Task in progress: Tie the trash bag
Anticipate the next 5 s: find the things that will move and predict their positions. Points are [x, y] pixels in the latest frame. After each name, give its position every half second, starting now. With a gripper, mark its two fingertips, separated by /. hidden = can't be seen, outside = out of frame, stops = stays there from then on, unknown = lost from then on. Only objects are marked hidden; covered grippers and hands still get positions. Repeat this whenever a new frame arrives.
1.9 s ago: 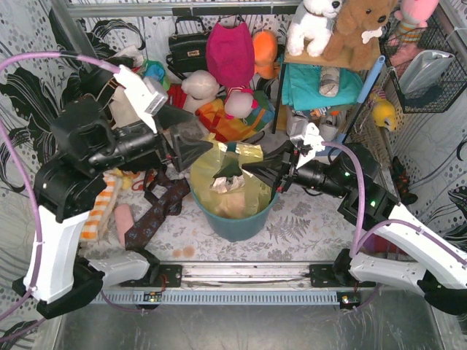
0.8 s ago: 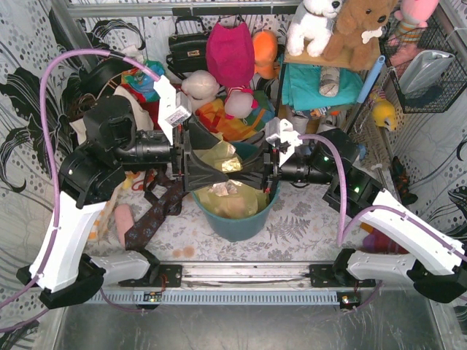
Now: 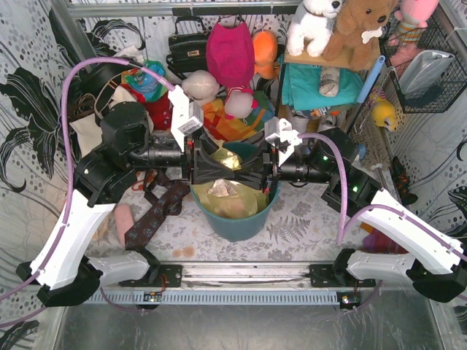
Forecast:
robot's left gripper: [233, 160]/[234, 172] [223, 150]/[225, 185] [203, 144]/[208, 182] [188, 150]/[193, 185] [200, 180]/[199, 210] [216, 170]/[218, 201] [220, 167]/[223, 197] [223, 168]/[225, 195] [230, 166]/[232, 188] [228, 172]/[229, 186] [229, 180]/[229, 180]
robot's right gripper: [224, 176]/[224, 176] [226, 176]/[226, 176] [226, 176]/[226, 176] [226, 177]/[226, 177] [231, 190]/[231, 190] [230, 196]/[230, 196] [222, 195]/[222, 195] [219, 192]/[219, 192] [216, 191]/[216, 191] [217, 190]/[217, 190] [219, 188]/[219, 186]

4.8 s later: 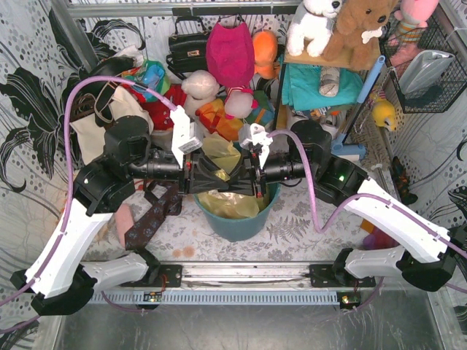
robot's left gripper: [228, 178]/[228, 183] [228, 178]/[228, 178] [228, 177]/[228, 177] [228, 178]/[228, 178] [228, 173]/[228, 173] [234, 152]/[234, 152] [236, 150]/[236, 150] [226, 154]/[226, 154] [227, 150]/[227, 150] [230, 152]/[230, 152] [234, 150]/[234, 150]
robot's right gripper: [217, 189]/[217, 189] [236, 189]/[237, 170] [233, 173]/[239, 151] [224, 161]/[229, 146] [228, 146]/[228, 146] [238, 148]/[238, 148] [237, 146]/[237, 146] [245, 148]/[245, 148] [236, 133]/[236, 133] [220, 122]/[220, 122] [221, 130]/[221, 130]

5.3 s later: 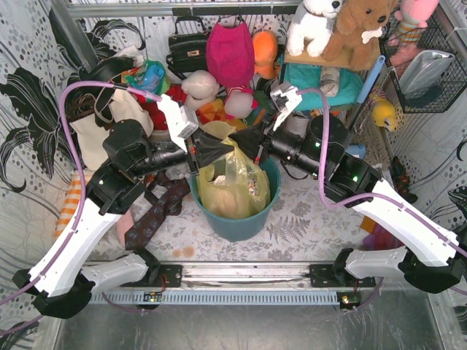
robot's left gripper: [233, 144]/[233, 144] [227, 137]/[227, 137] [225, 136]/[225, 136] [226, 137]/[226, 137] [220, 149]/[220, 149] [217, 141]/[217, 141] [222, 147]/[222, 147] [219, 147]/[219, 147] [220, 147]/[220, 147] [223, 152]/[223, 152] [226, 157]/[226, 157]
robot's right gripper: [229, 135]/[229, 135] [238, 138]/[238, 138] [230, 153]/[230, 153] [227, 159]/[227, 159] [226, 147]/[226, 147] [223, 150]/[223, 150] [213, 170]/[213, 170] [215, 173]/[215, 173] [219, 174]/[219, 174] [225, 166]/[225, 166] [228, 160]/[228, 160]

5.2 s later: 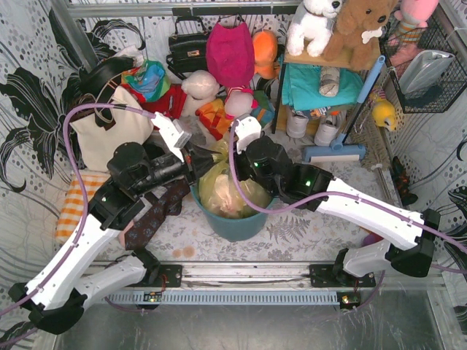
yellow trash bag: [232, 179] [229, 176] [225, 174] [219, 171] [214, 175] [210, 186] [198, 184] [186, 182] [180, 179] [179, 181] [177, 185]
teal trash bin: [234, 192] [234, 192] [234, 192] [229, 191] [221, 192] [210, 196] [195, 195] [180, 193] [184, 191] stops
robot's left gripper: [223, 156]/[223, 156] [219, 160]/[219, 160] [215, 165]/[215, 165] [216, 174]/[216, 174] [221, 180]/[221, 180] [207, 179]/[207, 179] [202, 180]/[202, 180] [199, 183]/[199, 183] [184, 186]/[190, 190] [157, 176]/[174, 187] [158, 141]/[183, 146]
robot's right gripper: [230, 156]/[230, 156] [225, 151]/[225, 151] [216, 144]/[216, 144] [217, 133]/[217, 133] [219, 125]/[219, 125] [210, 152]/[210, 152] [194, 145]/[194, 145] [184, 148]/[184, 148] [176, 154]/[176, 154] [173, 155]/[173, 155] [172, 163]/[172, 163]

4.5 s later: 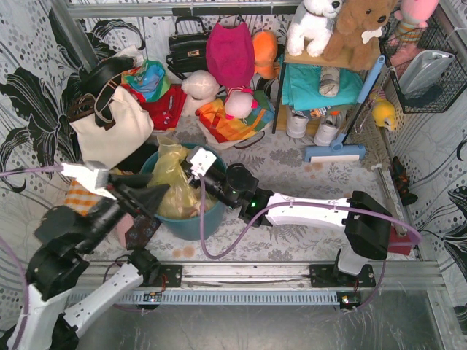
yellow trash bag: [179, 182] [177, 185] [175, 188] [175, 187] [174, 186] [173, 186] [170, 186] stops
robot's left gripper: [154, 174]/[171, 184] [159, 141]/[184, 146] [150, 149]/[174, 152] [155, 162]/[177, 164] [149, 170]/[170, 171] [131, 159]/[152, 158] [136, 165]/[156, 164] [141, 171]/[160, 171] [143, 178]/[161, 179] [122, 157]/[142, 160] [161, 150]/[178, 158]
robot's right gripper: [173, 155]/[173, 155] [172, 163]/[172, 163] [172, 165]/[172, 165] [174, 161]/[174, 161] [171, 161]/[171, 161] [170, 166]/[170, 166] [162, 169]/[162, 169] [158, 167]/[158, 167] [157, 169]/[157, 169] [157, 173]/[157, 173] [158, 177]/[158, 177]

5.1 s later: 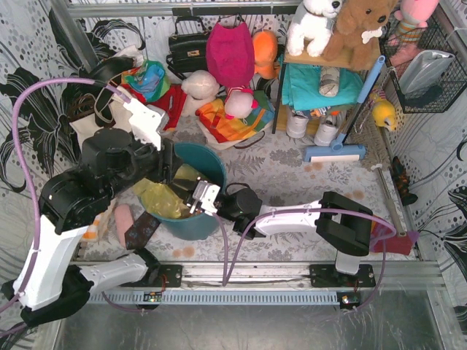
yellow trash bag: [168, 189] [168, 189] [168, 185] [168, 184] [177, 185] [199, 184] [224, 183] [231, 184] [231, 184] [231, 186] [229, 188]
teal trash bin: [184, 191] [185, 191] [185, 191] [185, 191] [195, 192] [216, 192] [236, 192] [241, 192] stops
robot's left gripper: [166, 151]/[182, 160] [159, 150]/[173, 153] [123, 146]/[140, 142] [109, 147]/[128, 140] [138, 169]/[148, 165] [169, 176]/[174, 173] [199, 179]/[204, 177] [166, 143]/[176, 140] [194, 132]/[204, 134] [203, 148]/[211, 152] [207, 157]/[215, 161]
robot's right gripper: [159, 177]/[159, 177] [165, 175]/[165, 174] [165, 175]/[165, 174] [166, 174]/[166, 174] [167, 171]/[168, 171] [185, 168]/[186, 167] [215, 155]/[215, 154] [218, 164]/[218, 163] [218, 163]/[218, 162] [217, 159]/[217, 159] [209, 176]/[209, 176]

